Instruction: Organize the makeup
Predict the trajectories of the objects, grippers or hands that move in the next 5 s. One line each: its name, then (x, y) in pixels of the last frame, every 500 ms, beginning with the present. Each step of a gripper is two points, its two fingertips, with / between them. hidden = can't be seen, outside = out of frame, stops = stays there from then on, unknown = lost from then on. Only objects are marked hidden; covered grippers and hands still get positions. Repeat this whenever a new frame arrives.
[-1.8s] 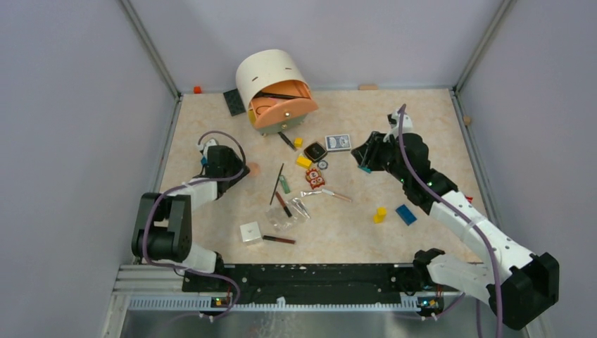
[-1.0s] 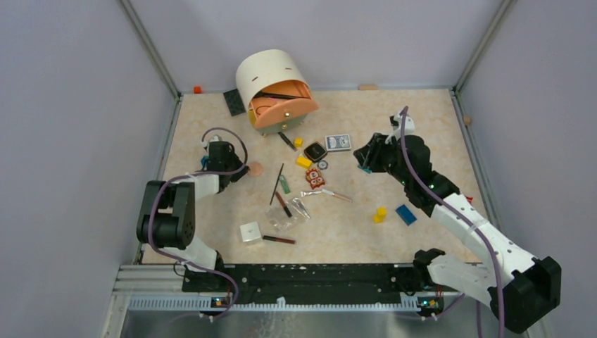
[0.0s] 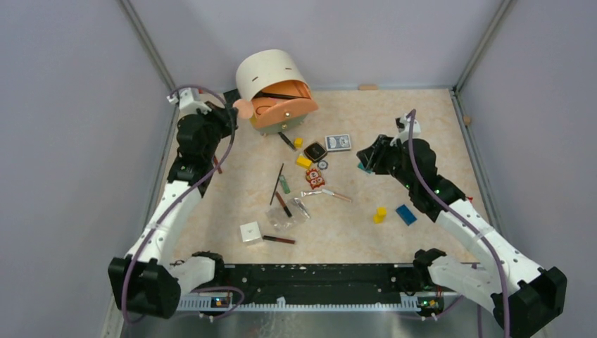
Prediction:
round peach makeup puff: (243, 108) (281, 88) (284, 86) (284, 89) stops
thin black makeup brush: (277, 184) (277, 184) (277, 184) (277, 184) (277, 184) (277, 184) (277, 184) (276, 184) (273, 184) (268, 185) (259, 175)
robot's left gripper: (236, 109)/(236, 109) (275, 85)/(275, 85) (278, 78)/(278, 78) (274, 85)/(285, 84) (256, 89)/(271, 88) (250, 170)/(264, 168) (261, 189)/(274, 188) (265, 180)/(278, 180) (267, 183)/(279, 184) (269, 182)/(269, 182) (258, 177)/(258, 177)
robot's right gripper: (359, 152)/(368, 153) (362, 154)/(372, 155) (364, 156)/(373, 157) (364, 157)/(374, 158) (365, 157)/(374, 158) (365, 160)/(375, 161) stops

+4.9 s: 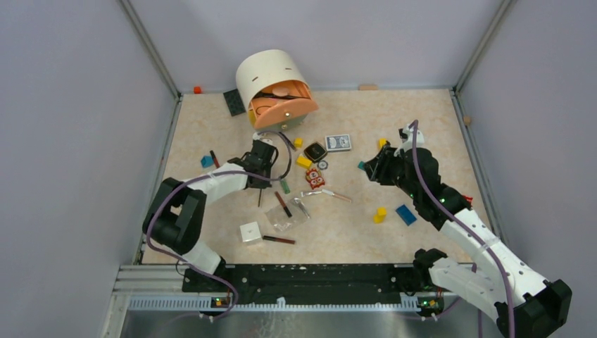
thin black makeup brush: (261, 186) (251, 146) (245, 121) hidden hidden hidden hidden hidden hidden (273, 105) (273, 105)
robot's left gripper: (262, 184)/(262, 184) (241, 148)/(241, 148) (272, 88)/(272, 88) (287, 89)/(287, 89) (281, 95)/(281, 95) (278, 88)/(282, 96) (268, 69)/(281, 81) (241, 117)/(269, 126) (237, 172)/(263, 176) (235, 177)/(262, 181) (234, 177)/(260, 182)
robot's right gripper: (364, 164)/(374, 165) (364, 164)/(374, 165) (365, 164)/(375, 164) (367, 166)/(377, 167) (367, 166)/(378, 167) (367, 166)/(377, 166) (363, 170)/(374, 170) (360, 178)/(375, 179) (358, 178)/(374, 179) (339, 176)/(351, 178) (319, 179)/(331, 181)

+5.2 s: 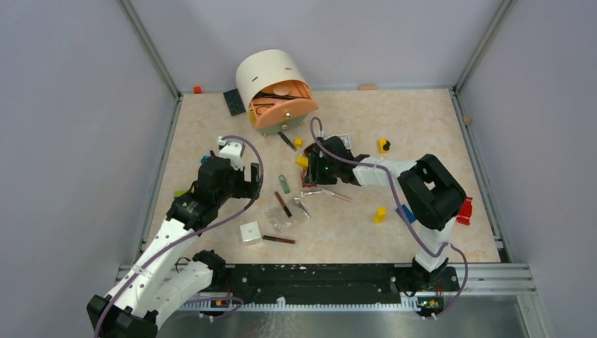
peach organizer drawer: (284, 106) (284, 106) (284, 106) (283, 105) (282, 103) (278, 94) stops
robot's left gripper: (234, 177)/(260, 182) (234, 177)/(260, 182) (255, 158)/(279, 163) (280, 137)/(304, 139) (281, 108)/(308, 110) (271, 94)/(297, 96) (276, 96)/(301, 100) (241, 105)/(272, 109) (217, 171)/(246, 173) (215, 172)/(244, 173) (211, 171)/(240, 170)
robot's right gripper: (305, 183)/(315, 182) (316, 170)/(329, 168) (351, 170)/(364, 170) (366, 171)/(380, 173) (369, 174)/(383, 175) (371, 175)/(385, 177) (371, 178)/(385, 179) (352, 171)/(366, 170) (311, 149)/(324, 146) (286, 126)/(298, 123) (277, 117)/(289, 116)

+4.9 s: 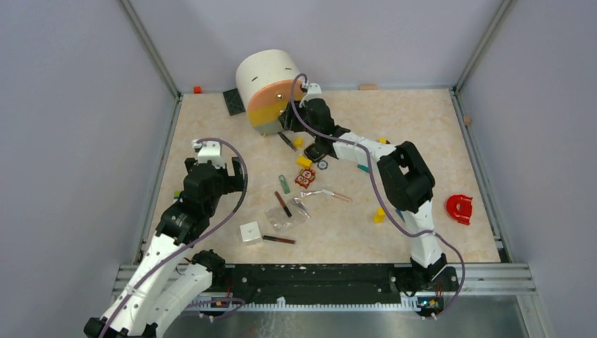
yellow organizer drawer: (280, 109) (280, 109) (281, 114) (282, 118) (284, 123) (286, 125) stops
robot's left gripper: (211, 171)/(240, 170) (212, 171)/(241, 170) (212, 170)/(241, 170) (213, 171)/(241, 170) (213, 171)/(241, 170) (213, 171)/(241, 170) (213, 171)/(242, 170) (209, 175)/(237, 171) (212, 172)/(237, 161) (209, 165)/(225, 155) (213, 164)/(226, 155)
robot's right gripper: (278, 118)/(290, 117) (274, 112)/(284, 112) (278, 114)/(282, 114) (284, 125)/(288, 125) (287, 137)/(291, 137) (290, 141)/(294, 140) (292, 143)/(296, 143) (299, 150)/(311, 147) (324, 163)/(336, 160) (338, 172)/(350, 170) (338, 174)/(351, 173)

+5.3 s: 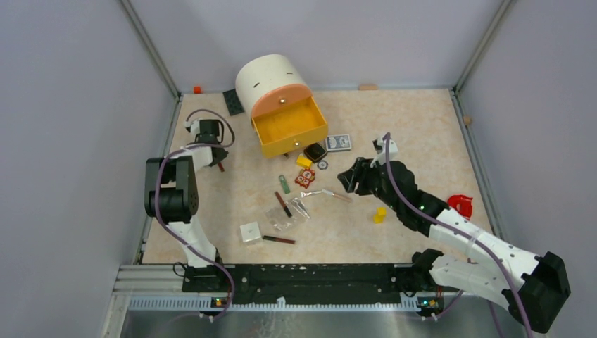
red lip gloss with black cap: (218, 161) (219, 155) (255, 127) (279, 108) hidden hidden (292, 129) hidden hidden hidden hidden
robot's left gripper: (216, 160)/(220, 157) (219, 151)/(219, 151) (256, 114)/(256, 114) (290, 98)/(290, 98) (291, 116)/(293, 119) (290, 113)/(294, 122) (261, 97)/(286, 112) (226, 155)/(254, 158) (216, 167)/(244, 168) stops
robot's right gripper: (339, 175)/(351, 174) (344, 176)/(356, 175) (348, 178)/(360, 177) (352, 179)/(364, 178) (353, 181)/(365, 180) (353, 181)/(365, 180) (347, 190)/(359, 187) (335, 197)/(346, 191) (335, 198)/(343, 191) (339, 191)/(340, 190) (331, 144)/(332, 143)

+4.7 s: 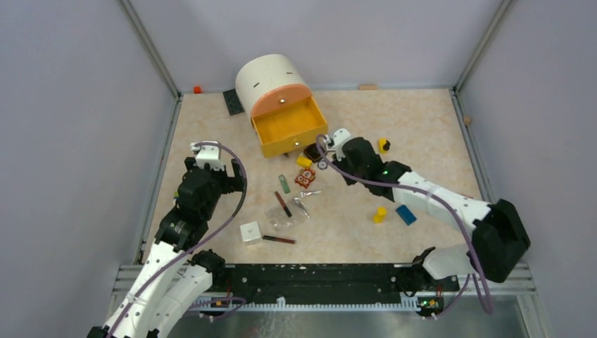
robot's right gripper: (343, 170)/(345, 168) (311, 123)/(312, 121) (291, 126)/(291, 124) (287, 125)/(286, 118) (301, 114)/(309, 102) (305, 189)/(315, 183) (284, 208)/(294, 201) (282, 209)/(289, 204) (282, 210)/(286, 207) (283, 203)/(284, 201) (298, 133)/(299, 130)

